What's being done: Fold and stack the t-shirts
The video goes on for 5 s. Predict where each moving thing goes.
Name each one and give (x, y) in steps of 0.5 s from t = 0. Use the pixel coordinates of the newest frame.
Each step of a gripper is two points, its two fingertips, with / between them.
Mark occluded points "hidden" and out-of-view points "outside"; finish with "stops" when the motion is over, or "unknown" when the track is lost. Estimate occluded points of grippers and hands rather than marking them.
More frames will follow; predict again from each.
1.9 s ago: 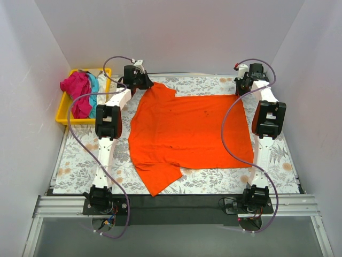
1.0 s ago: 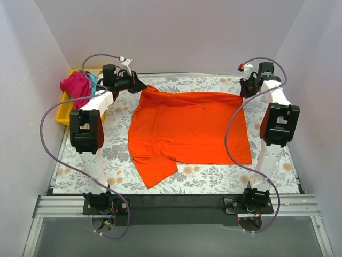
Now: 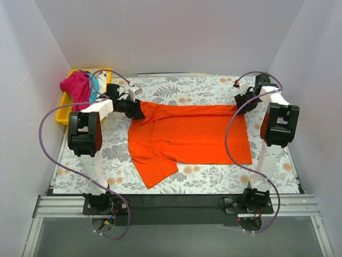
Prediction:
robot's left gripper: (143, 116)/(146, 117) (155, 98)/(158, 101) (163, 107)/(166, 110) (165, 108)/(166, 108) (164, 126)/(165, 127) (162, 119)/(165, 122) (150, 117)/(153, 118) (144, 122)/(149, 123) (138, 97)/(145, 97) (142, 105)/(143, 105) (134, 102)/(138, 102)
robot's right gripper: (238, 114)/(243, 111) (239, 102)/(244, 100) (238, 106)/(242, 104) (238, 106)/(241, 105) (238, 107)/(242, 105) (238, 114)/(243, 112) (242, 110)/(242, 110) (241, 123)/(244, 118) (240, 93)/(244, 90) (232, 105)/(235, 103) (233, 104)/(236, 102)

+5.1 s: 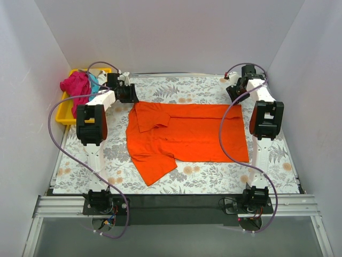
orange t-shirt: (182, 136) (182, 136) (182, 135) (183, 134) (183, 134) (183, 134) (183, 134) (183, 134) (183, 132) (185, 128) (186, 124)
robot's left gripper: (133, 101)/(138, 101) (138, 99)/(144, 101) (140, 120)/(144, 120) (140, 106)/(147, 107) (141, 141)/(145, 148) (140, 162)/(143, 170) (144, 167)/(146, 176) (146, 177)/(147, 186) (147, 178)/(147, 179) (145, 144)/(145, 145) (149, 118)/(150, 119)
robot's right gripper: (234, 104)/(239, 101) (236, 106)/(240, 103) (237, 115)/(241, 112) (235, 109)/(244, 103) (243, 137)/(247, 131) (244, 162)/(247, 155) (247, 158)/(249, 154) (248, 156)/(248, 155) (248, 155)/(248, 154) (249, 141)/(249, 140) (247, 133)/(247, 132)

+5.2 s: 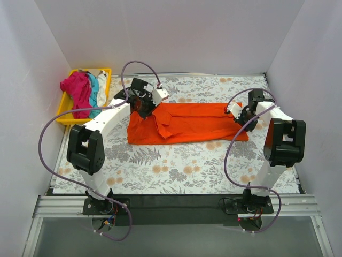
robot's left gripper: (150, 114)/(151, 115) (151, 105)/(152, 107) (148, 105)/(150, 107) (149, 107)/(153, 112) (165, 118)/(169, 124) (166, 123)/(167, 125) (170, 106)/(171, 107) (164, 107)/(168, 112) (128, 125)/(135, 128) (131, 134)/(137, 136) (134, 135)/(135, 136)
robot's right gripper: (246, 131)/(246, 130) (246, 128)/(246, 127) (244, 128)/(248, 122) (246, 126)/(252, 120) (243, 137)/(248, 133) (245, 138)/(246, 138) (245, 138)/(246, 138) (246, 138)/(247, 137) stops

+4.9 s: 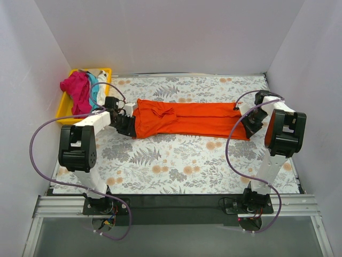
orange t-shirt: (190, 119) (189, 121) (189, 130) stops
robot's left gripper: (134, 136)/(137, 136) (125, 132)/(126, 132) (123, 143)/(128, 144) (150, 118)/(153, 120) (169, 119)/(172, 121) (171, 118)/(174, 120) (160, 125)/(164, 127) (166, 114)/(170, 117) (162, 118)/(166, 120) (157, 127)/(160, 129) (166, 117)/(169, 119)
robot's right gripper: (248, 138)/(248, 137) (252, 138)/(252, 138) (251, 150)/(256, 144) (250, 118)/(253, 116) (245, 125)/(247, 124) (243, 128)/(245, 126) (242, 128)/(244, 127) (242, 130)/(244, 129) (239, 128)/(241, 127) stops

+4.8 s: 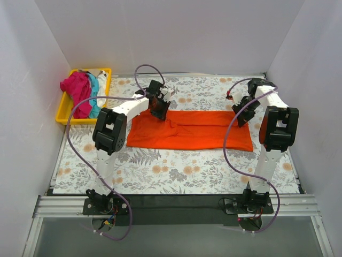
orange t-shirt: (189, 130) (189, 130) (189, 130) (190, 128) (191, 127) (190, 128) (183, 129) (178, 130) stops
robot's left gripper: (163, 119)/(165, 120) (164, 120)/(169, 121) (152, 139)/(154, 140) (146, 123)/(149, 124) (152, 100)/(156, 101) (162, 117)/(166, 118) (165, 104)/(168, 104) (152, 114)/(159, 116) (148, 140)/(150, 150) (159, 182)/(157, 190) (163, 175)/(163, 182)
robot's right gripper: (239, 127)/(240, 126) (238, 128)/(240, 127) (235, 131)/(236, 130) (228, 152)/(229, 150) (212, 141)/(213, 139) (221, 146)/(222, 145) (200, 161)/(201, 160) (190, 159)/(193, 155) (208, 168)/(208, 159) (203, 180)/(200, 171) (201, 178)/(198, 170)

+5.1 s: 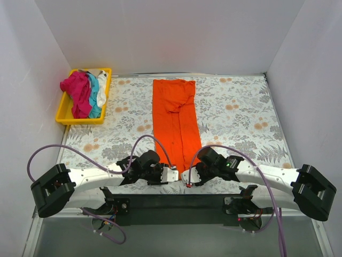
orange t-shirt: (177, 131) (177, 131) (178, 133) (178, 134) (178, 133) (177, 132) (177, 129) (177, 125) (176, 120) (176, 117) (176, 115)
robot's left gripper: (164, 175)/(164, 181) (165, 176)/(165, 179) (164, 178)/(164, 179) (164, 178)/(164, 180) (163, 178)/(163, 180) (163, 178)/(163, 180) (163, 178)/(163, 179) (162, 154)/(163, 156) (160, 131)/(161, 133) (160, 121)/(160, 122) (159, 116)/(160, 119)
robot's right gripper: (199, 176)/(197, 169) (198, 176)/(196, 169) (198, 174)/(197, 173) (202, 177)/(201, 176) (205, 181)/(201, 171) (206, 182)/(202, 174) (203, 178)/(202, 176) (202, 161)/(202, 160) (199, 135)/(199, 134) (196, 122)/(196, 121) (195, 120)/(195, 116)

